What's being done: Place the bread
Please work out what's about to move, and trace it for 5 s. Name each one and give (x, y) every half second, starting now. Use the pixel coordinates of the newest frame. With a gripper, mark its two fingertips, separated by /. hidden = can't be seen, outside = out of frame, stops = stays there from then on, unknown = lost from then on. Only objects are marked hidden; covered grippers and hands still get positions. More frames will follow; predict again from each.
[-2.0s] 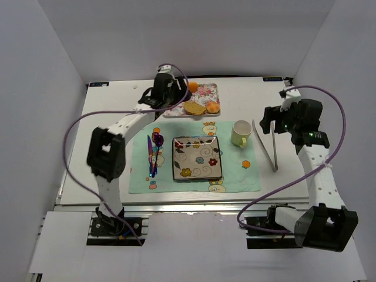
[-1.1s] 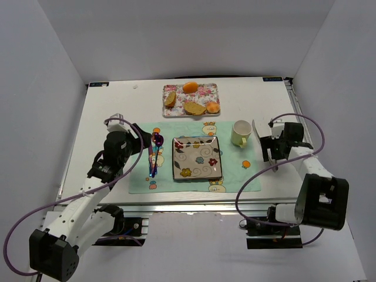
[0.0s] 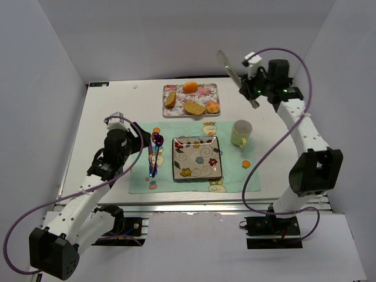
metal tongs: (237, 78) (216, 83) (207, 90) (206, 95) (204, 97) (204, 97) (204, 97) (204, 97) (204, 97) (204, 98) (206, 106)
oval orange bread roll: (190, 88) (190, 88) (190, 88) (190, 87) (189, 87) (189, 87) (190, 88) (190, 88) (190, 88) (190, 88) (190, 98)
robot's right gripper: (239, 91)/(243, 88) (219, 90)/(224, 86) (209, 99)/(212, 92) (209, 96)/(212, 88) (208, 101)/(212, 93) (208, 98)/(212, 90) (208, 97)/(212, 88) (209, 99)/(212, 90) (209, 99)/(211, 93) (210, 100)/(213, 94) (217, 115)/(219, 109)

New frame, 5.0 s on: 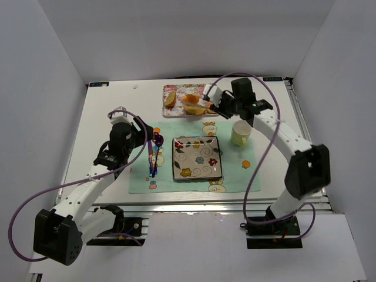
metal tongs: (206, 106) (208, 149) (207, 146) (204, 143) (206, 149) (204, 143) (202, 120) (205, 112) stops
oval orange bread roll: (190, 99) (194, 148) (191, 146) (188, 143) (190, 151) (190, 154) stops
robot's right gripper: (216, 112)/(218, 105) (224, 155)/(226, 149) (222, 154)/(224, 144) (219, 148)/(220, 139) (222, 156)/(223, 145) (220, 149)/(221, 138) (213, 125)/(215, 119) (213, 118)/(215, 112) (213, 115)/(216, 107) (213, 119)/(216, 111) (216, 119)/(217, 116)

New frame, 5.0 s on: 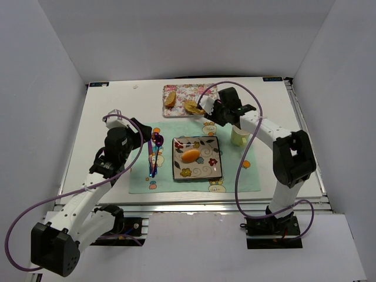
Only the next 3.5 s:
metal tongs: (205, 112) (207, 119) (213, 141) (217, 150) (233, 143) (273, 128) (270, 141) (267, 143)
large bread slice: (195, 107) (196, 114) (200, 137) (203, 147) stops
robot's left gripper: (136, 134)/(150, 127) (136, 133)/(150, 126) (136, 133)/(150, 126) (139, 132)/(153, 125) (143, 131)/(153, 126) (157, 133)/(162, 131) (161, 136)/(171, 134) unknown
robot's right gripper: (215, 120)/(217, 114) (217, 118)/(219, 114) (229, 145)/(230, 141) (232, 161)/(235, 153) (234, 138)/(234, 138) (276, 136)/(278, 136) (264, 148)/(280, 149) unknown

